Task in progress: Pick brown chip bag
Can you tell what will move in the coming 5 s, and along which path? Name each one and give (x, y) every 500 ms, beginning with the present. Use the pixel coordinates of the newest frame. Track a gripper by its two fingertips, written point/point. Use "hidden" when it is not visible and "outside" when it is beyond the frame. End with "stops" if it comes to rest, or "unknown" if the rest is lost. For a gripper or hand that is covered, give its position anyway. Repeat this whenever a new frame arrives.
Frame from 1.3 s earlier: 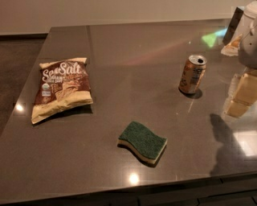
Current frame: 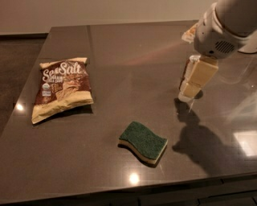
brown chip bag: (63, 88) (63, 88) (63, 88) (63, 88) (63, 88) (63, 88) (63, 88) (63, 88) (63, 85) (67, 82) (70, 75)
robot gripper: (183, 100)/(184, 38) (155, 100)/(154, 43) (127, 101)/(125, 48) (103, 103)/(102, 54) (89, 109)/(87, 62) (81, 115)/(82, 67) (76, 118)/(78, 72) (76, 111)/(77, 81) (78, 99)/(78, 92) (82, 90)/(82, 84) (87, 77)/(86, 72)

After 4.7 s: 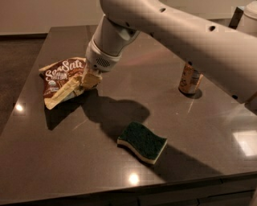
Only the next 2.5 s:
brown chip bag: (68, 80) (72, 71) (76, 60) (79, 50) (83, 42) (88, 34)
robot gripper: (84, 87)/(83, 82) (88, 71)/(87, 66) (90, 51)/(89, 46) (90, 32)/(89, 26) (89, 16)/(87, 10) outside

